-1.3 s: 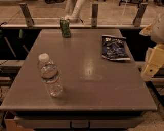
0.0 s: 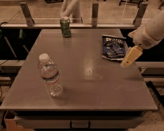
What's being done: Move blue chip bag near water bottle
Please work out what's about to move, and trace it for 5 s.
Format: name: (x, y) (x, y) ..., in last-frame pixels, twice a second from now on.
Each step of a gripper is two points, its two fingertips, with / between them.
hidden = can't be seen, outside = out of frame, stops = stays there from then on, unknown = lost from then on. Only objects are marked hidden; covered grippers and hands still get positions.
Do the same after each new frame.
blue chip bag: (115, 48) (114, 48) (114, 48) (114, 49) (111, 50) (109, 48) (107, 46) (101, 46) (80, 56) (74, 63) (73, 65)
robot gripper: (128, 35)/(122, 66) (123, 41)/(119, 62) (118, 47)/(116, 59) (115, 52)/(113, 56) (114, 52)/(114, 54) (113, 48)/(113, 50) (111, 43)/(112, 45) (106, 42)/(107, 44) (88, 52)/(89, 55) (82, 59)/(84, 62) (80, 64)/(82, 67)

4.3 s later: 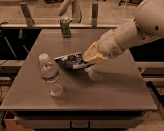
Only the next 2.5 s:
blue chip bag: (74, 62) (73, 65) (73, 67) (77, 71) (78, 72) (78, 72)
robot gripper: (83, 58)/(84, 61) (81, 63)/(83, 66) (80, 66)/(82, 69) (88, 65)/(90, 79) (101, 56)/(108, 86) (112, 48)/(123, 91)

